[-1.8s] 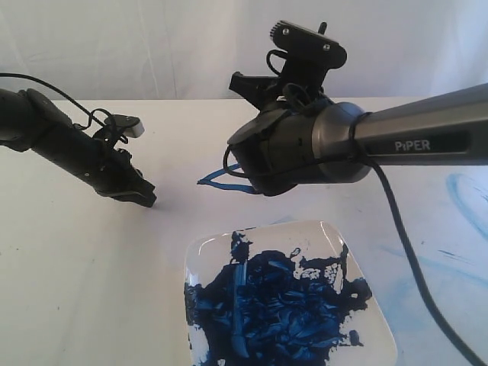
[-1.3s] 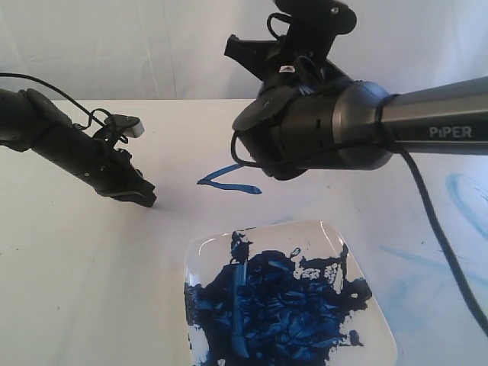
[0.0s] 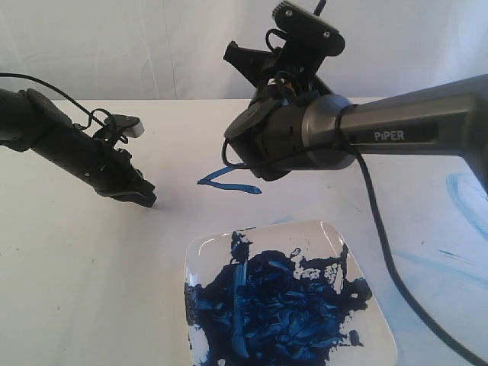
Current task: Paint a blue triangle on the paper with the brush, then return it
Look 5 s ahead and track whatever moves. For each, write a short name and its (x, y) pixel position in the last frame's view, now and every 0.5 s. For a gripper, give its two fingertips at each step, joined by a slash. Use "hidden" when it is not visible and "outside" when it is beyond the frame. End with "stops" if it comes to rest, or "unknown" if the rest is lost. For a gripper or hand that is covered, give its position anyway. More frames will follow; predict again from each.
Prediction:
black paintbrush: (288, 79) (290, 88) (287, 86) (291, 92) (295, 99) (302, 106) (307, 108) (308, 109) (309, 110) (308, 100) (285, 76)
robot's right gripper: (287, 53)/(295, 57) (292, 67)/(299, 71) (290, 62)/(297, 66) (295, 71)/(302, 75) (303, 76)/(310, 80) (312, 84)/(319, 88) (314, 89)/(322, 93) (316, 89)/(324, 93) (315, 88)/(323, 92) (316, 79)/(324, 82) (267, 24)/(276, 25)

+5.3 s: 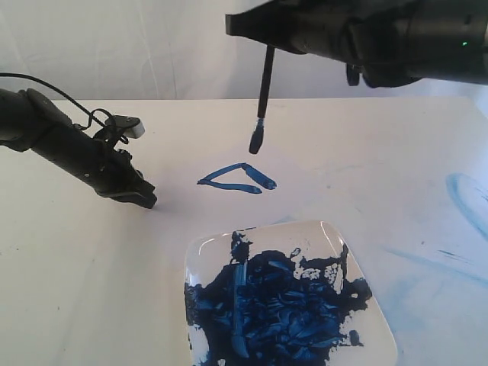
black paintbrush: (268, 61) (269, 43) (257, 54) (253, 79) (254, 91) (259, 93) (264, 98) (269, 98) (274, 97) (280, 93) (284, 83)
robot's right gripper: (266, 18)/(275, 18) outside (257, 11)/(262, 10) (244, 53)/(249, 51) (245, 70)/(249, 68) (251, 71)/(256, 69) (255, 77)/(260, 76) (261, 76)/(267, 75) (264, 81)/(269, 80) (271, 79)/(277, 77) (281, 71)/(287, 69)

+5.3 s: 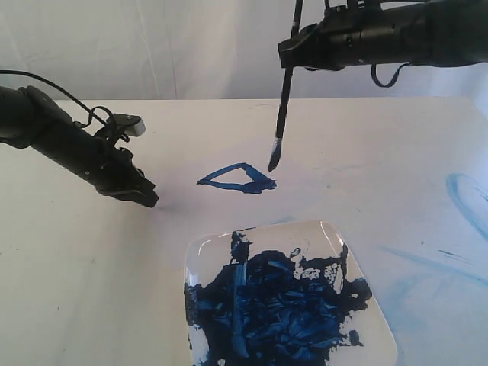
black paintbrush: (287, 78) (284, 59) (318, 66) (323, 113) (326, 156) (326, 196) (330, 224) (330, 243) (324, 254) (321, 253) (323, 247)
robot's left gripper: (163, 167)/(164, 167) (125, 93)/(127, 93) (65, 104)/(67, 104) outside outside outside outside outside stops
robot's right gripper: (280, 53)/(286, 51) (281, 13)/(288, 12) (322, 13)/(330, 14) (350, 63)/(358, 65) (343, 101)/(351, 106) (352, 144)/(360, 151) (352, 158)/(359, 163) (348, 178)/(355, 183) (349, 180)/(356, 185) (344, 203)/(350, 209) (346, 198)/(353, 204)

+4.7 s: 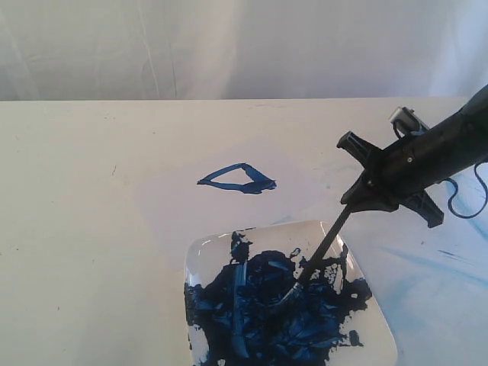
robot's right gripper: (344, 201)/(351, 207) (346, 197)/(353, 203) (347, 201)/(353, 207) (342, 196)/(360, 212) (375, 163)/(379, 165) (416, 178)/(416, 178) (420, 145)/(421, 145) (404, 198)/(404, 198) stops

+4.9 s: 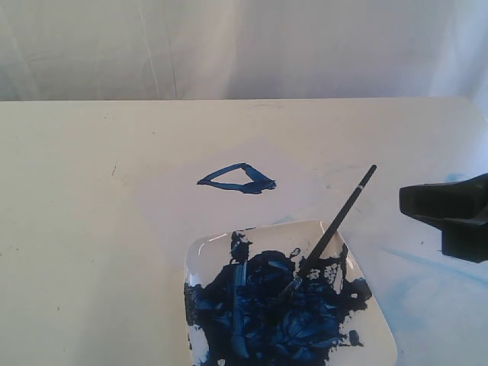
robot's right gripper: (405, 201)/(405, 201) (420, 188)/(420, 188) outside outside outside outside stops

